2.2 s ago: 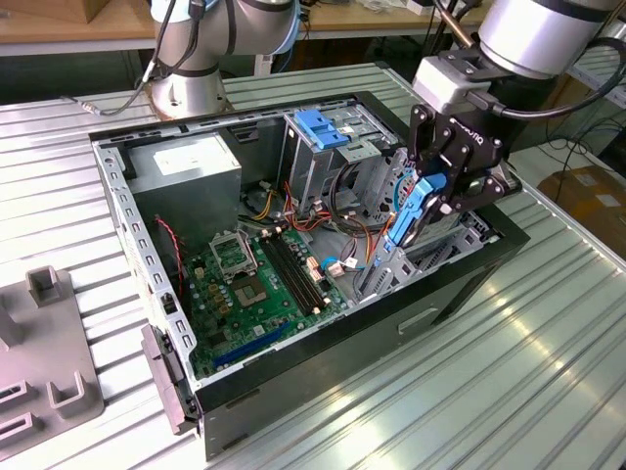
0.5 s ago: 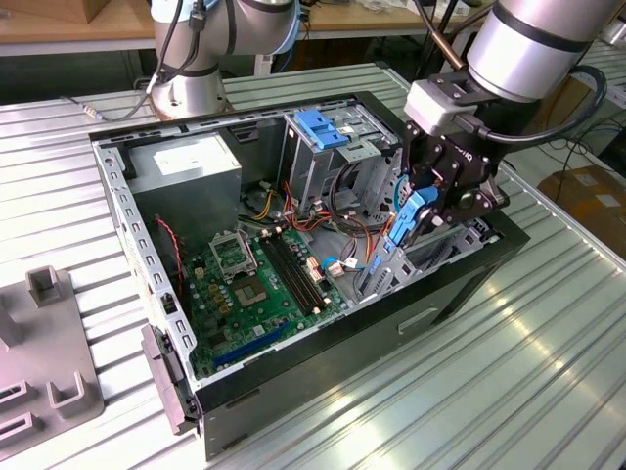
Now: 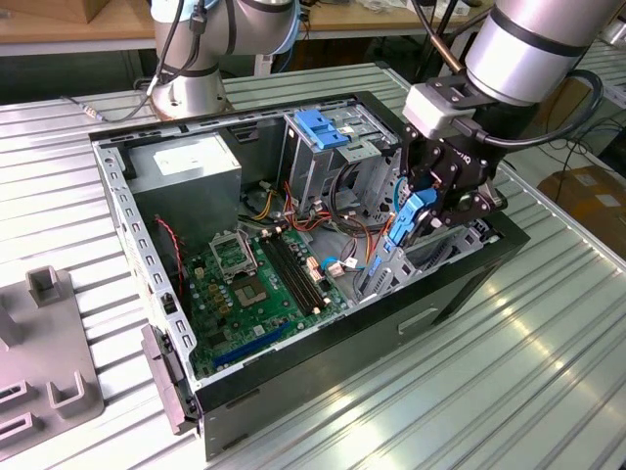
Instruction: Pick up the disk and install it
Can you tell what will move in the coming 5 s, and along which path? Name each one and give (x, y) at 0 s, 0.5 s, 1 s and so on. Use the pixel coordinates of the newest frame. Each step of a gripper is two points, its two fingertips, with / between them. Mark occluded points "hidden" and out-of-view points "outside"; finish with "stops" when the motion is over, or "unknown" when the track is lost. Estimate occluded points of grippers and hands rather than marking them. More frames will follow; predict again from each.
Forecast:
hard disk in blue caddy: (422, 226) (410, 244) (406, 251) stops
gripper: (408, 211)/(422, 228) (407, 209)/(424, 230) (414, 219)/(416, 221) (415, 220)/(415, 220) (415, 220)/(415, 220) (417, 219)/(417, 219) (434, 212)/(434, 212) (437, 211)/(437, 211) (442, 209)/(442, 209) (453, 204)/(453, 204) (458, 200)/(458, 200)

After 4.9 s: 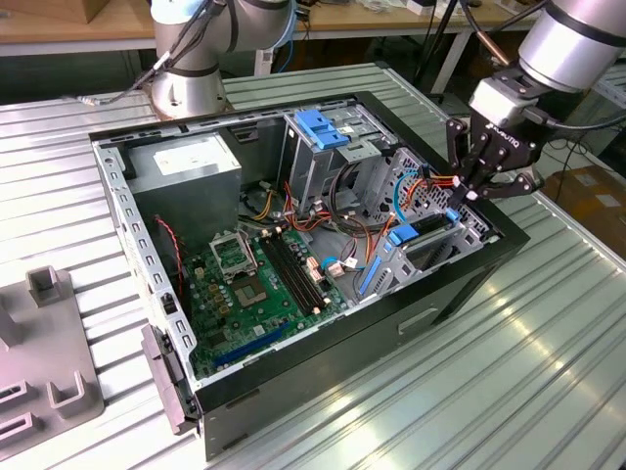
gripper: (457, 201)/(457, 201) (460, 194)/(460, 194) (460, 195)/(460, 195) (461, 191)/(461, 191) (454, 180)/(454, 181) (455, 180)/(455, 180) (459, 178)/(459, 178) (460, 173)/(460, 173) stops

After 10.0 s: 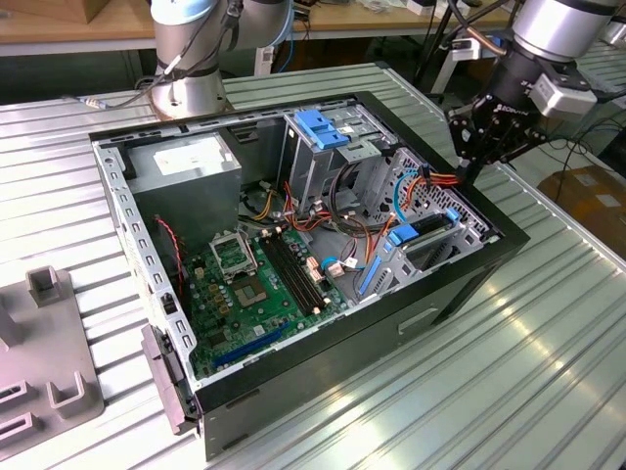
gripper: (462, 176)/(467, 177) (464, 172)/(469, 173) (464, 172)/(469, 173) (457, 176)/(462, 177) (455, 177)/(460, 178) (455, 177)/(460, 179) (454, 178)/(459, 180) (455, 179)/(460, 181) (450, 181)/(455, 183) stops

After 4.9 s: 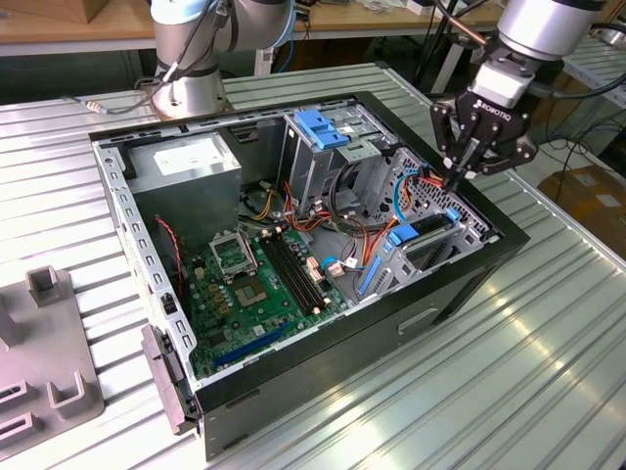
multicolored power cable: (420, 184) (419, 185) (419, 185) (418, 186) (417, 186) (416, 187) (416, 188) (415, 192) stops
gripper: (449, 182)/(454, 185) (447, 184)/(451, 187) (446, 186)/(450, 189) (441, 189)/(445, 192) (440, 191)/(444, 194) (441, 194)/(445, 197) (439, 196)/(443, 199) (441, 202)/(444, 205) (439, 207)/(443, 211) stops

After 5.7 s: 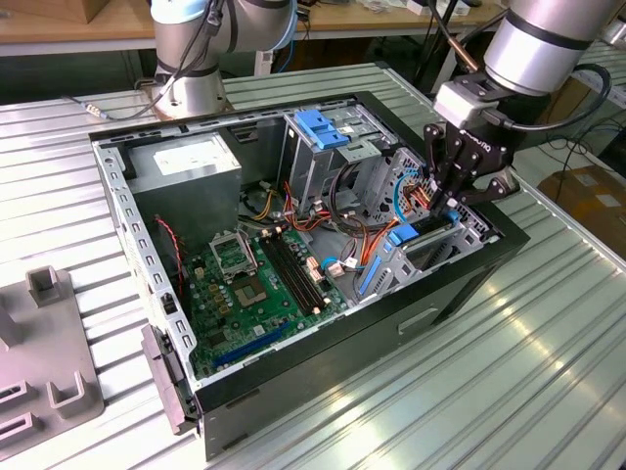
gripper: (436, 207)/(440, 211) (436, 209)/(439, 213) (435, 210)/(438, 214) (434, 212)/(437, 216) (433, 209)/(440, 216) (437, 204)/(443, 210) (440, 206)/(440, 207) (441, 204)/(441, 205) (445, 195)/(446, 195) (441, 172)/(441, 173) (435, 162)/(435, 162)

